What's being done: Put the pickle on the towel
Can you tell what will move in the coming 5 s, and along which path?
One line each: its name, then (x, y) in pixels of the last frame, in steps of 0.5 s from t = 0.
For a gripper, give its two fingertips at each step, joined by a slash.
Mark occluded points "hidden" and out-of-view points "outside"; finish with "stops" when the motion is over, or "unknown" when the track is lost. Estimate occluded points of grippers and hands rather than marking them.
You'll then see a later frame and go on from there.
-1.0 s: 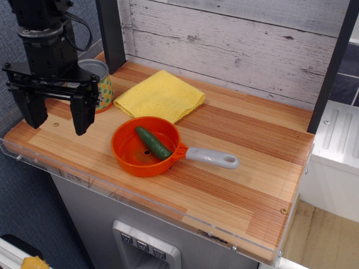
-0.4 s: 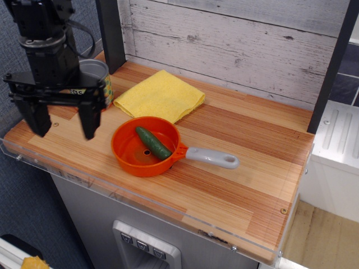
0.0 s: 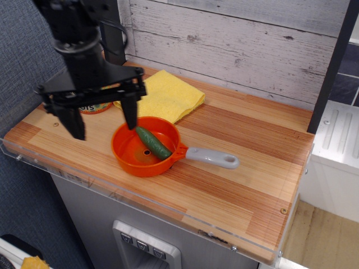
green pickle: (153, 143) (153, 143) (153, 143) (152, 145) (149, 147) (147, 150) (145, 150) (147, 128) (151, 93) (155, 85) (156, 93)
black robot gripper: (81, 140)/(132, 128) (124, 147)/(164, 124) (143, 157)/(176, 131) (141, 163)/(172, 137) (136, 167)/(166, 144) (133, 170)/(160, 150) (139, 163)/(155, 152) (140, 140)/(157, 130) (143, 106)/(162, 98) (147, 97)/(165, 92) (149, 104)/(167, 101)

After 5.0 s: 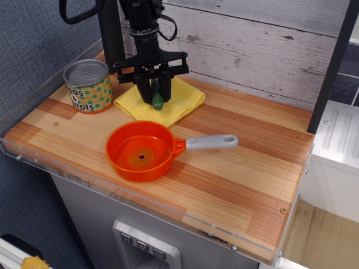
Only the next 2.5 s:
black robot gripper: (149, 104)/(167, 101) (144, 108)/(167, 102) (131, 104)/(168, 96) (134, 96)/(174, 90) (154, 95)/(197, 95) (153, 91)/(200, 97)

